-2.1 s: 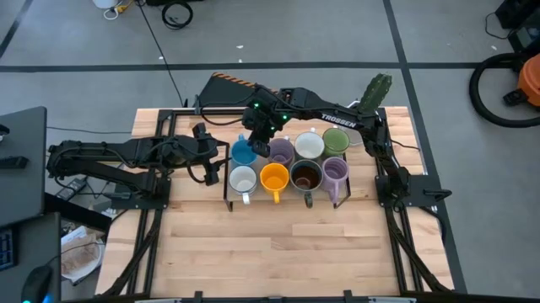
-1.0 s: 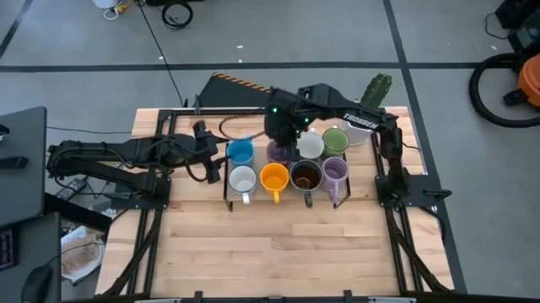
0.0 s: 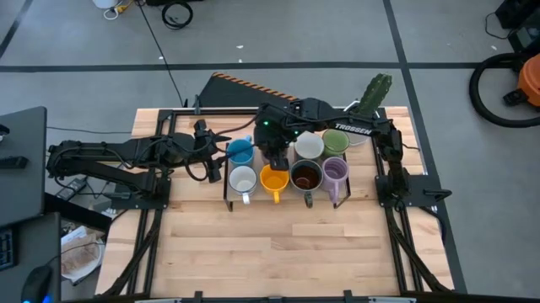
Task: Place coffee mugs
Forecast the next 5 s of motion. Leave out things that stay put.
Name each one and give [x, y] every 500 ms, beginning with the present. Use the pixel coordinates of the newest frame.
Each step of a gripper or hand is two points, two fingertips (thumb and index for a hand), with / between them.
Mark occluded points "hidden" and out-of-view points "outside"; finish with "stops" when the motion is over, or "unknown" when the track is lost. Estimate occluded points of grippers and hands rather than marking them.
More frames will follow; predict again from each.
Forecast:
robot's left gripper: [232, 139]/[237, 153] [232, 139]/[237, 153] [233, 140]/[237, 154] [233, 140]/[237, 154] [232, 141]/[236, 155] [232, 141]/[236, 154] [232, 141]/[236, 154] [231, 142]/[235, 155] [229, 146]/[232, 160] [228, 151]/[231, 165] [228, 157]/[230, 171]
robot's right gripper: [265, 155]/[264, 151] [263, 154]/[263, 149] [278, 146]/[278, 141] [299, 148]/[300, 144] [307, 150]/[307, 145] [297, 153]/[297, 149] [293, 154]/[293, 149] [301, 152]/[301, 147] [295, 178]/[295, 173] [267, 185]/[267, 181] [264, 182]/[263, 178]

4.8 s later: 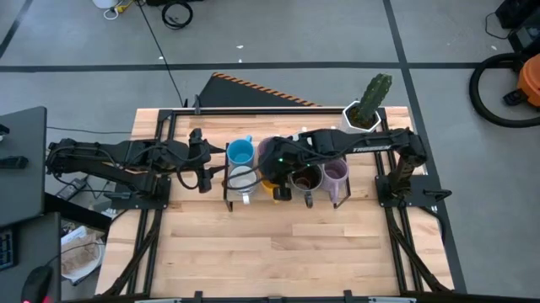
robot's left gripper: [227, 152]/[230, 166] [228, 158]/[230, 172] [231, 156]/[232, 171] [222, 155]/[223, 170] [212, 156]/[213, 170] [211, 156]/[213, 169] [206, 155]/[208, 166] [206, 156]/[208, 166] [209, 160]/[211, 169] stops
robot's right gripper: [264, 181]/[263, 178] [262, 183]/[262, 180] [267, 175]/[267, 172] [290, 169]/[290, 165] [314, 163]/[314, 159] [336, 161]/[336, 157] [351, 165]/[350, 161] [352, 175]/[351, 171] [350, 187]/[349, 183] [349, 199]/[347, 195] [347, 203]/[345, 201]

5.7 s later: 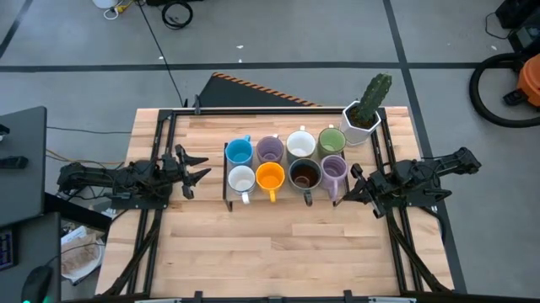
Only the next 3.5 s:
human hand: outside outside outside outside outside [1, 300]/[4, 290] [8, 296]/[19, 279] [15, 291]/[33, 268]

